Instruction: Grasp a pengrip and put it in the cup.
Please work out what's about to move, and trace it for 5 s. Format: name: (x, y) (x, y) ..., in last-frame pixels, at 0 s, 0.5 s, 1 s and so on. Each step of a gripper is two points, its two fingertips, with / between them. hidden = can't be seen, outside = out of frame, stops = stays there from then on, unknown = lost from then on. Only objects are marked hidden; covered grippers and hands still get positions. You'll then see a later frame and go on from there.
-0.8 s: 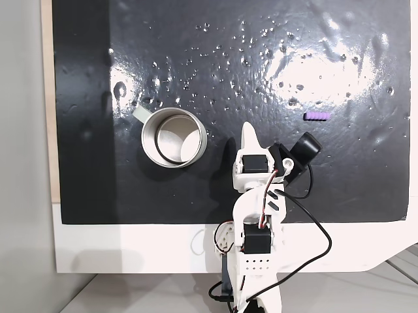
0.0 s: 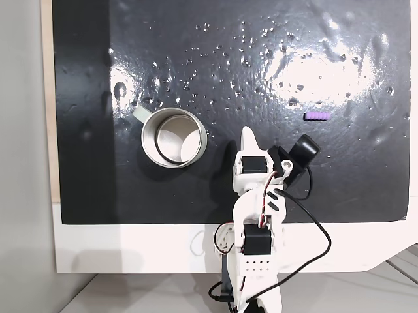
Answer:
purple pen grip: (317, 116) (317, 116) (317, 116) (317, 116) (317, 116) (317, 116) (317, 118) (317, 121) (321, 123) (330, 124) (302, 123)
gripper: (251, 123)/(251, 123) (264, 126)/(265, 126) (304, 125)/(326, 129) (331, 119)/(353, 120) (335, 117)/(354, 118) (327, 119)/(344, 120) (326, 116)/(342, 117) (326, 114)/(330, 114) (331, 114)/(332, 114) (356, 119)/(357, 119) (309, 108)/(310, 108)

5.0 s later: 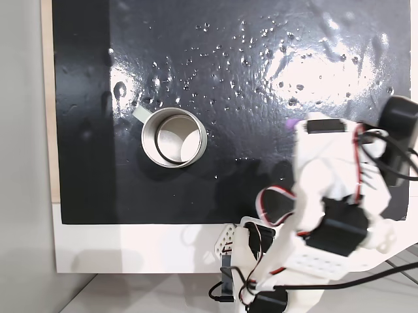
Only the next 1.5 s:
gripper: (309, 108)/(310, 108) (208, 120)/(209, 120) (172, 139)/(173, 139) (170, 140)/(192, 125)

